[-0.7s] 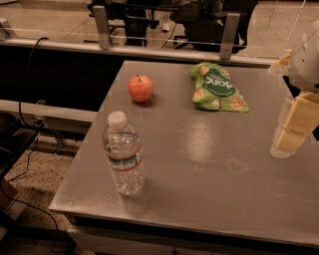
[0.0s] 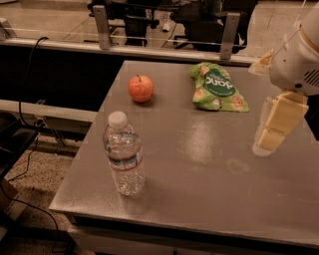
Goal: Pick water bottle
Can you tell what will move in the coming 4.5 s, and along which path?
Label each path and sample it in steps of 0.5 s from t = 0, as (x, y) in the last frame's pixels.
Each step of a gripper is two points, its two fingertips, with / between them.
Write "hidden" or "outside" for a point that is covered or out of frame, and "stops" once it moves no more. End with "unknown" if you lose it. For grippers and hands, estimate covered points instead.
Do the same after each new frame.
clear plastic water bottle: (124, 155) (124, 155) (124, 155) (124, 155) (124, 155) (124, 155) (124, 154) (127, 145) (136, 122) (143, 106)
robot gripper: (259, 151)/(250, 70) (225, 159)/(213, 79) (193, 166)/(179, 86) (167, 177)/(151, 94) (148, 189)/(131, 103) (132, 190)/(120, 114) (119, 170)/(118, 127) (120, 157)/(122, 123) (130, 134)/(133, 100) (137, 118)/(141, 83)

